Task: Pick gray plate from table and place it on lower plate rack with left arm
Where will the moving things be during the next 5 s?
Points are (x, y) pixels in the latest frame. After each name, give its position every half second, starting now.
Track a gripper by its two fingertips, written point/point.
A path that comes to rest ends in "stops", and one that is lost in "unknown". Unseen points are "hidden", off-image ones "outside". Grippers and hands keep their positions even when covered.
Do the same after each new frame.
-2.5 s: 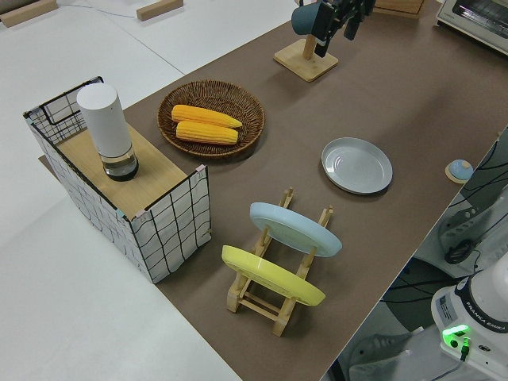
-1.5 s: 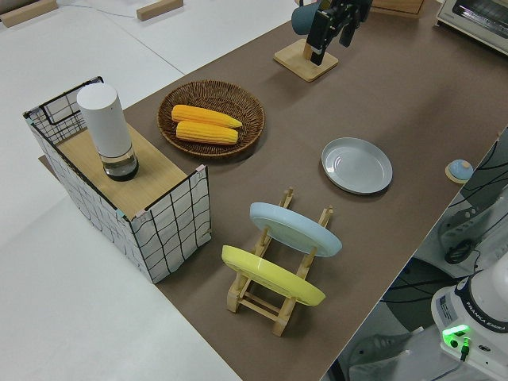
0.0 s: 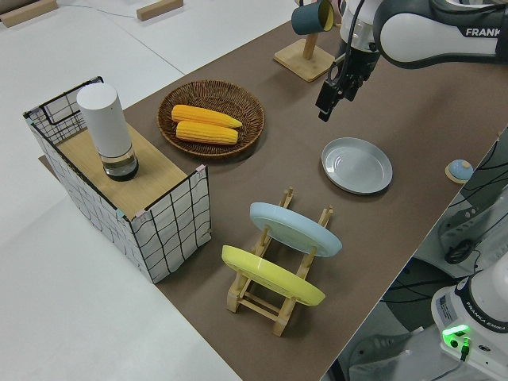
gray plate: (357, 166) (357, 166) (357, 166) (357, 166) (357, 166) (357, 164) (357, 161) (359, 158) (363, 155) (368, 147) (370, 139)
robot's left gripper: (347, 109)/(324, 128) (349, 133)/(327, 152) (349, 147)/(328, 166) (348, 158)/(328, 176) (343, 170)/(323, 188) (339, 172)/(324, 186) (333, 177)/(330, 180) (338, 176)/(335, 179) (346, 166)/(343, 169) (350, 160)/(347, 163) (355, 144)/(352, 147)

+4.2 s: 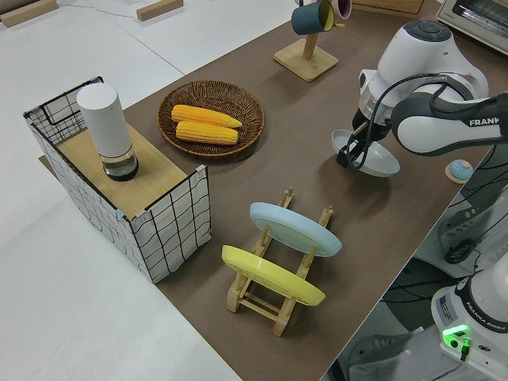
gray plate: (365, 153) (370, 142) (367, 140) (360, 143) (353, 145) (346, 153) (339, 163) (331, 173) (325, 176) (320, 181) (314, 186)
robot's left gripper: (348, 163)/(345, 166) (352, 156)/(349, 158) (354, 137)/(351, 140) (351, 134)/(348, 137) (340, 142)/(337, 144) (337, 146)/(335, 147) (334, 155)/(333, 155) (333, 167)/(334, 167) (332, 172)/(333, 171) (324, 175)/(326, 174) (322, 180)/(324, 180)

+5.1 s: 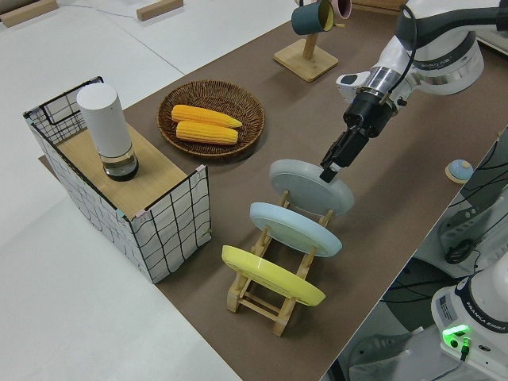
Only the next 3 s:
robot's left gripper: (321, 184)/(323, 183) (318, 190)/(320, 190) (316, 190)/(324, 188) (313, 170)/(325, 165) (321, 127)/(325, 125) (346, 80)/(342, 86) (374, 58)/(357, 72)

